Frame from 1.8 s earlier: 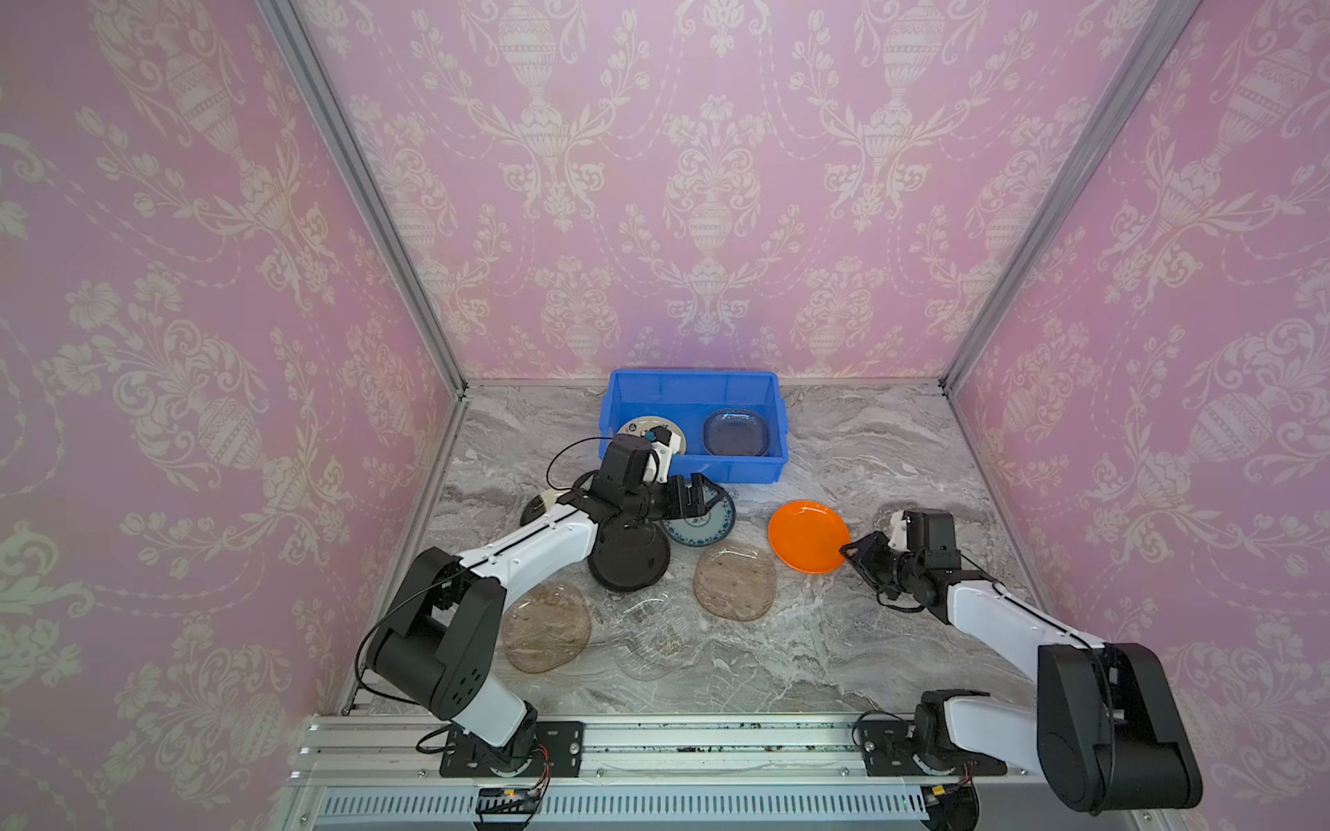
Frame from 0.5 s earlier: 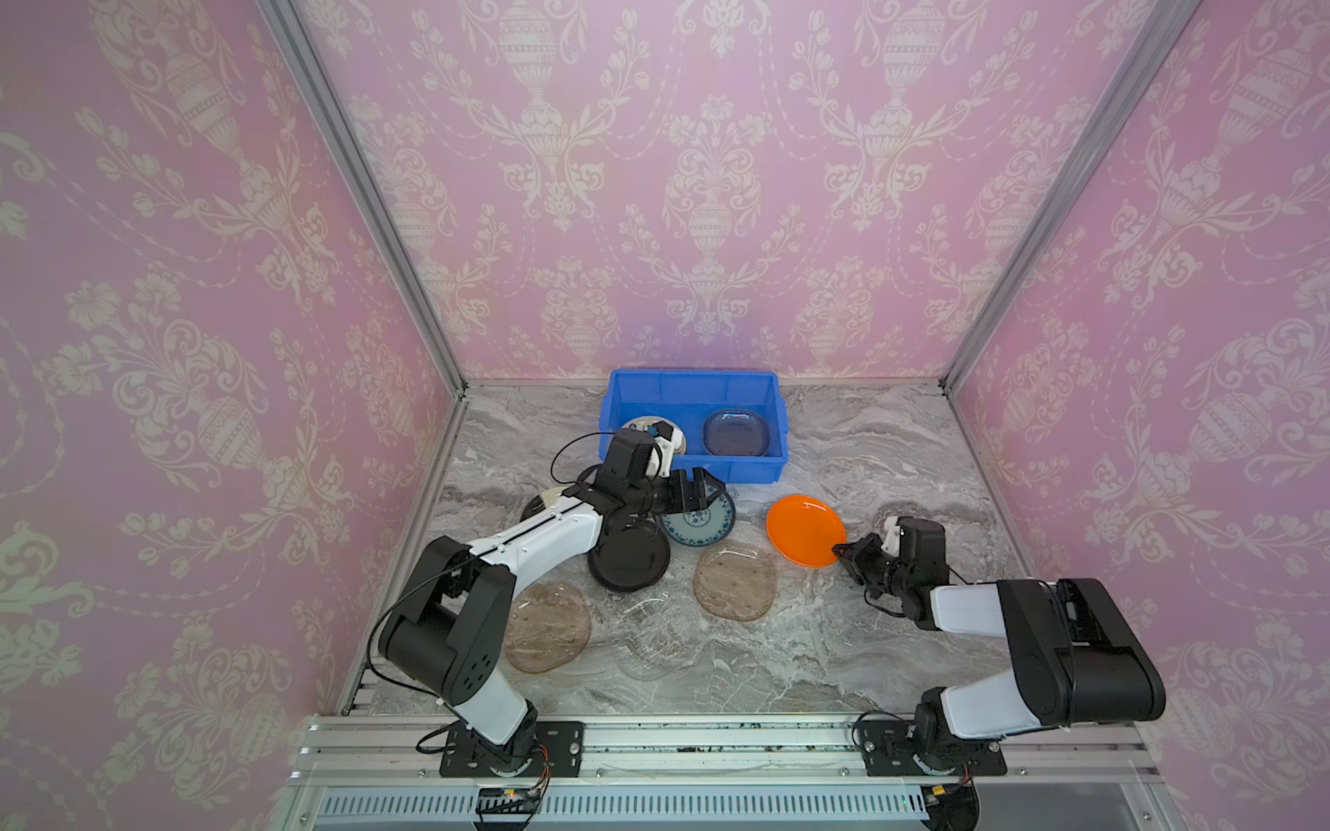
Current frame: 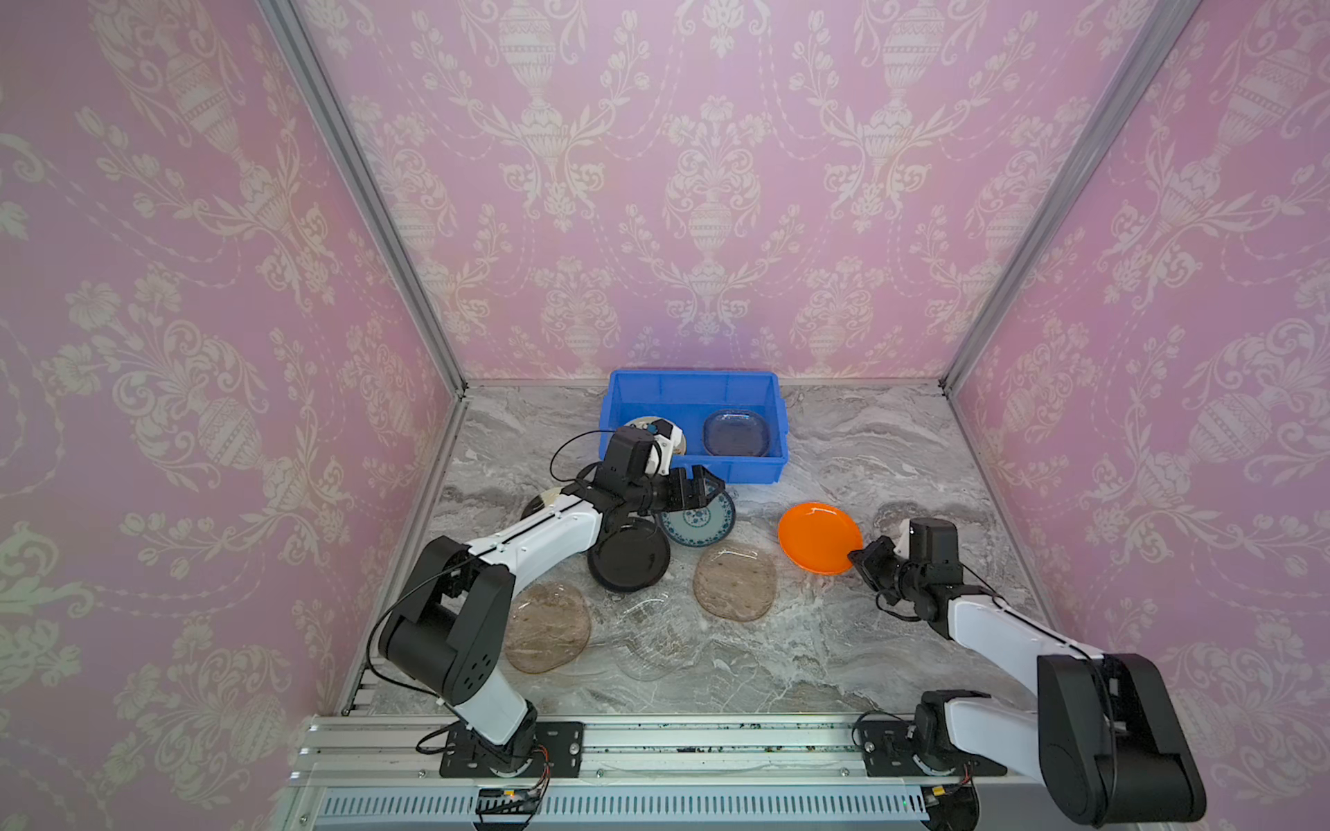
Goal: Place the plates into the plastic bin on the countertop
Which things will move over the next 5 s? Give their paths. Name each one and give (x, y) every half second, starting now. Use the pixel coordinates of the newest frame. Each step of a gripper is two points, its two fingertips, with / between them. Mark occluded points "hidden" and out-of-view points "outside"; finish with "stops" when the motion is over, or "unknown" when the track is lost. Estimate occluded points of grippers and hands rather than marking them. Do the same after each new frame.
orange plate: (821, 538) (819, 484) (771, 488) (750, 472) (726, 437) (695, 403) (666, 398) (653, 424) stops
robot's left gripper: (687, 491)/(723, 485) (706, 484)/(734, 478) (721, 475)/(740, 470) (727, 466)/(729, 465) (700, 467)/(715, 456) (621, 453)/(653, 437) (601, 453)/(635, 437) stops
robot's right gripper: (850, 554)/(851, 556) (854, 498)/(855, 499) (808, 496)/(809, 497) (783, 480)/(786, 482) (762, 458)/(763, 459) (724, 385)/(724, 386) (689, 398)/(689, 399) (678, 417)/(679, 418) (675, 429)/(677, 430) (673, 427)/(688, 433) (678, 424)/(689, 429)

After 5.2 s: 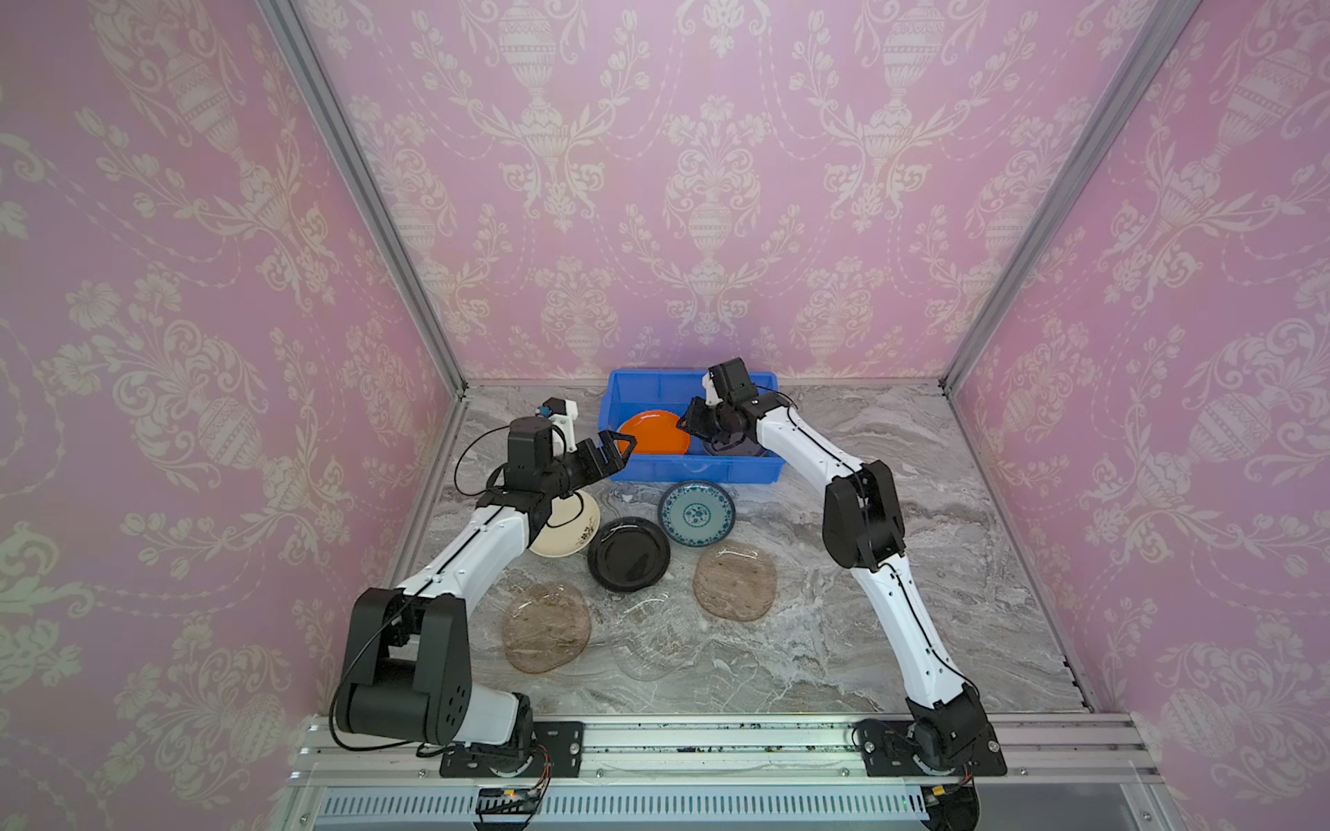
robot's left gripper: (600, 458)/(634, 441) (601, 459)/(634, 442) (601, 459)/(634, 443) (601, 460)/(634, 443) (601, 459)/(634, 443) (601, 462)/(635, 445) (601, 464)/(634, 446) (601, 464)/(635, 447) (637, 471)/(673, 461) (663, 518)/(700, 514) (673, 537)/(711, 535)
robot's right gripper: (678, 424)/(688, 428) (674, 429)/(681, 432) (672, 435)/(679, 438) (676, 421)/(684, 424) (683, 417)/(691, 420) (681, 436)/(687, 438) (668, 438)/(673, 440) (686, 411)/(690, 415) (754, 430)/(765, 437) (793, 571)/(808, 580) (777, 584)/(791, 593)

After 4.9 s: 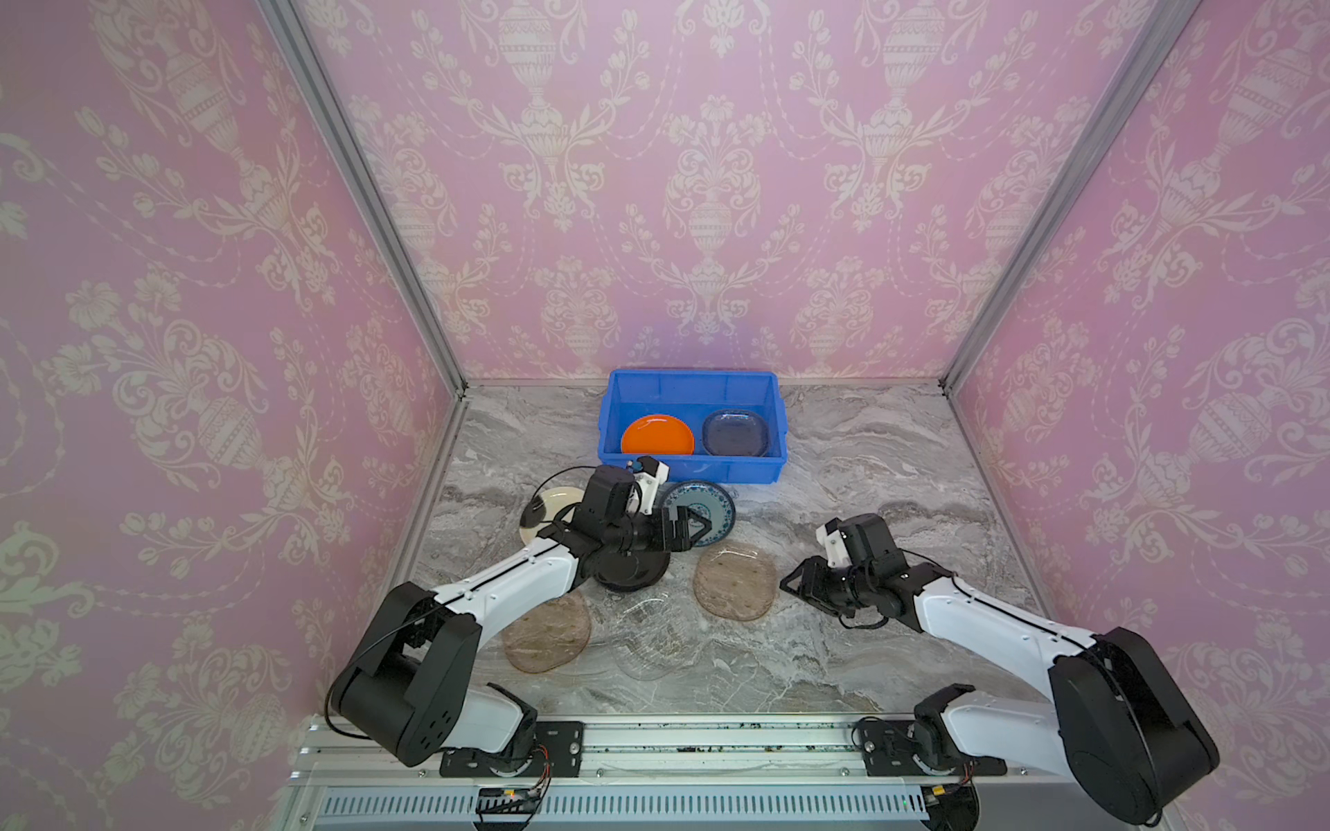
translucent brown plate: (734, 582) (734, 582) (734, 582) (732, 566) (729, 550) (727, 534) (728, 469) (729, 403) (733, 418) (741, 424) (742, 430)
robot's left gripper: (673, 529)/(710, 527) (673, 539)/(711, 537) (672, 539)/(710, 537) (677, 525)/(713, 525) (690, 520)/(710, 519) (699, 515)/(704, 515) (689, 492)/(691, 492) (698, 385)/(700, 384) (705, 408)/(707, 407) (715, 408)/(717, 408) (716, 419)/(719, 418)
robot's right gripper: (781, 586)/(796, 594) (763, 580)/(773, 586) (768, 584)/(768, 584) (786, 574)/(786, 575) (769, 544)/(769, 544) (760, 531)/(760, 532) (769, 499)/(779, 506) (800, 461)/(809, 470) stops

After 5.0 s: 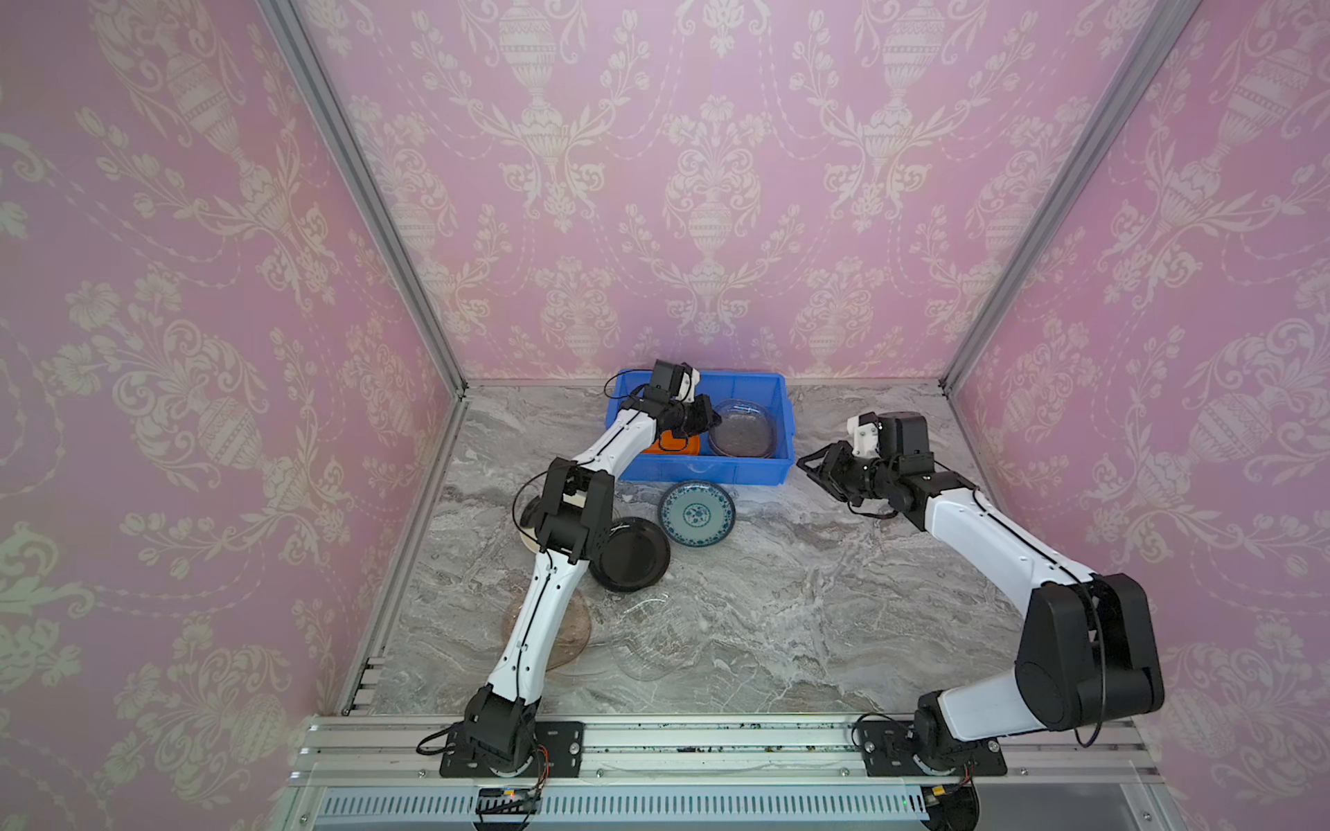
robot's left gripper: (716, 419)/(719, 418) (709, 419)/(727, 413) (705, 418)/(735, 408) (707, 396)/(740, 387) (700, 418)/(739, 412) (636, 479)/(682, 477) (618, 552)/(662, 544) (618, 565)/(660, 553) (619, 564)/(661, 552) (619, 562)/(661, 550) (621, 541)/(664, 531)
robot's right gripper: (799, 462)/(808, 472) (798, 459)/(806, 469) (796, 457)/(805, 467) (788, 457)/(797, 467) (771, 456)/(780, 463) (722, 522)/(732, 525) (696, 609)/(710, 608) (683, 615)/(695, 615) (676, 615)/(685, 615) (677, 615)/(681, 615) (689, 616)/(689, 616)

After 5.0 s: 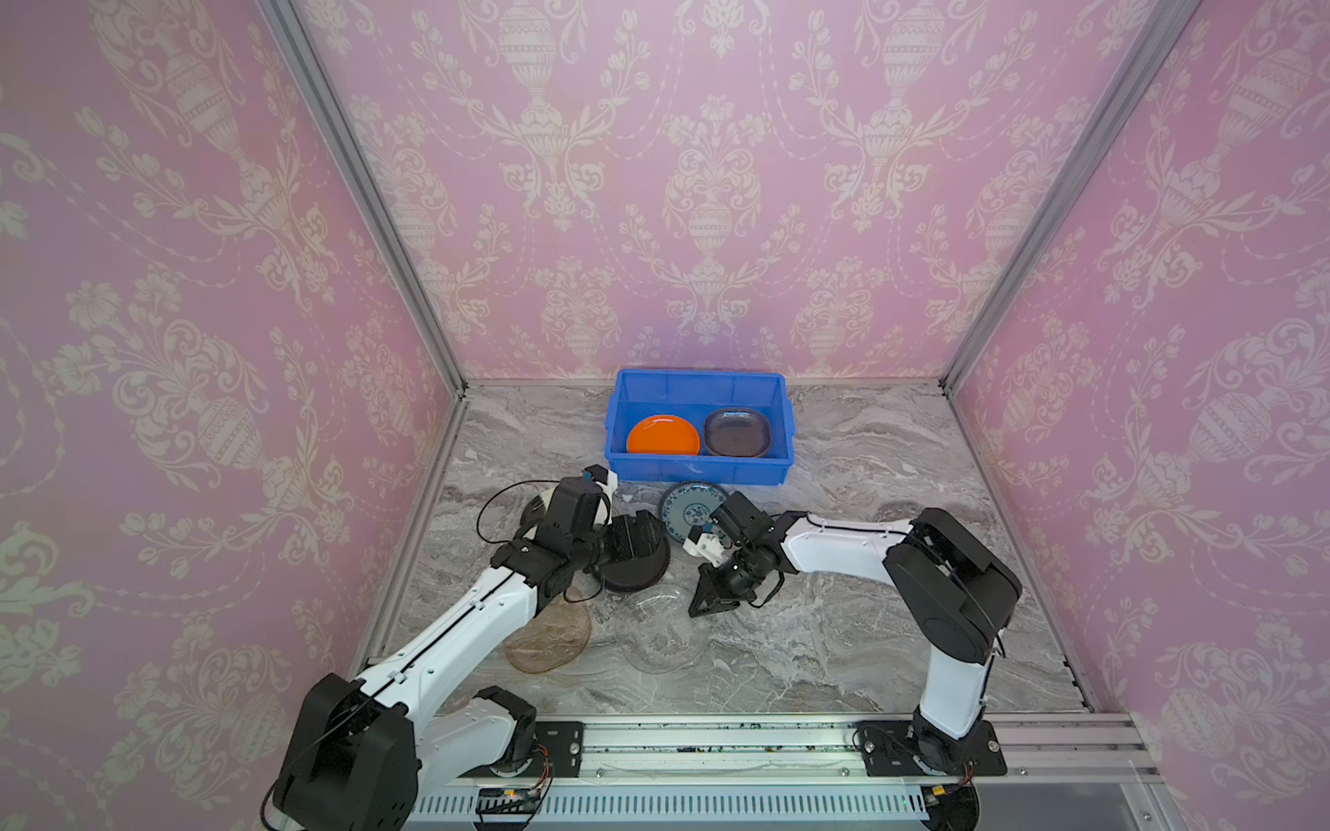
clear plate: (663, 629) (680, 571) (697, 514) (700, 493) (704, 474) (726, 407) (738, 406) (743, 417) (743, 422) stops
robot's left gripper: (622, 538)/(665, 528) (636, 507)/(676, 500) (653, 492)/(679, 486) (664, 488)/(671, 486) (671, 474)/(672, 473) (693, 389)/(695, 388) (708, 398)/(709, 398) (716, 414)/(717, 413) (715, 417)/(717, 416) (710, 424)/(717, 421) (702, 405)/(730, 394)
robot's right gripper: (691, 614)/(691, 614) (720, 556)/(720, 556) (739, 500)/(739, 500) (735, 490)/(735, 490) (733, 472)/(747, 476) (782, 434)/(803, 442) (798, 436)/(818, 445) (800, 442)/(820, 452) (796, 441)/(816, 452) (794, 439)/(813, 450) (782, 437)/(806, 452)

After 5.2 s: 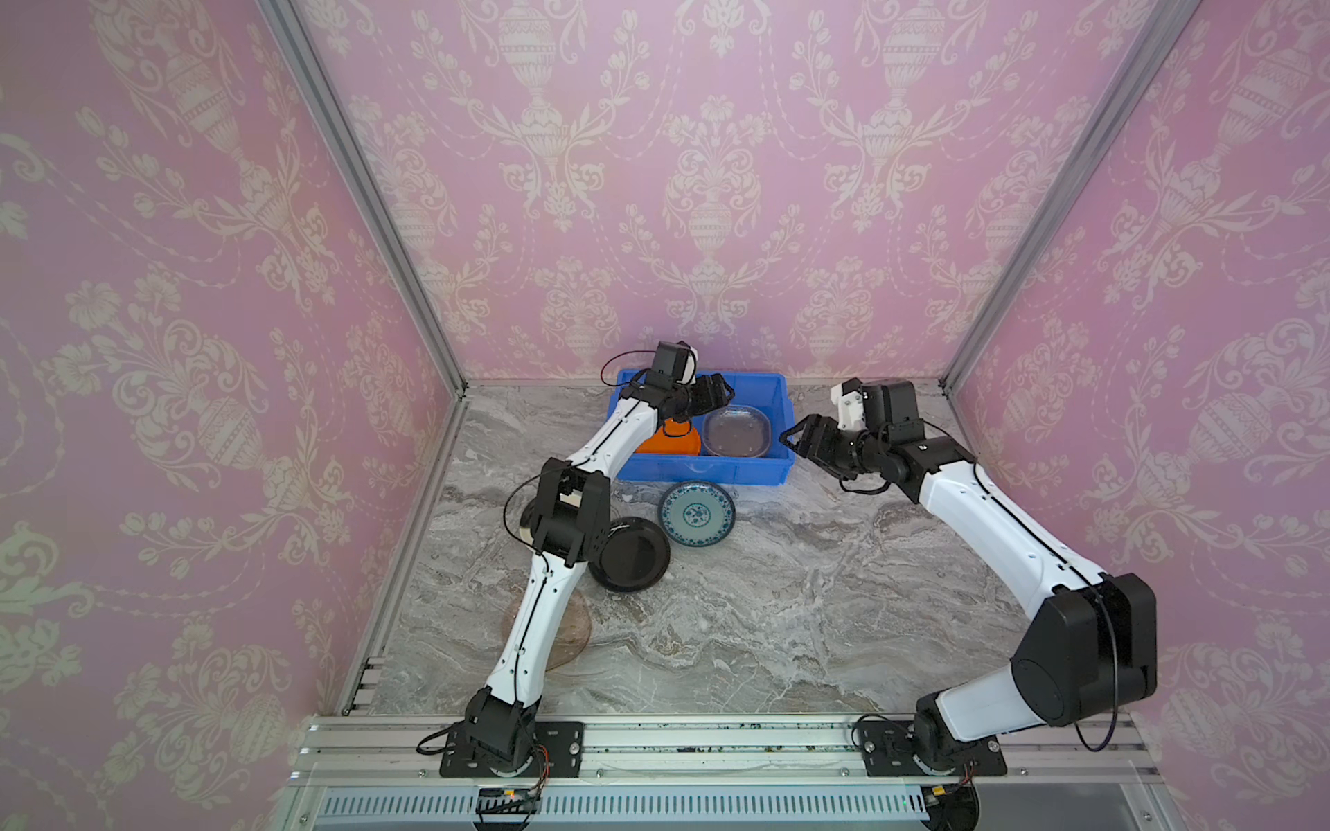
robot's left gripper: (701, 403)/(731, 391) (687, 424)/(725, 412) (685, 379)/(726, 369) (643, 403)/(694, 403) (597, 463)/(651, 461) (564, 509)/(612, 492) (547, 529)/(590, 507) stops
robot's right gripper: (781, 438)/(805, 453) (780, 438)/(803, 452) (746, 449)/(774, 455) (745, 455)/(789, 453) (727, 484)/(769, 480) (648, 583)/(678, 577) (593, 624)/(613, 618) (587, 638)/(606, 634) (577, 630)/(592, 628) (578, 627)/(593, 626) (582, 616)/(590, 616)

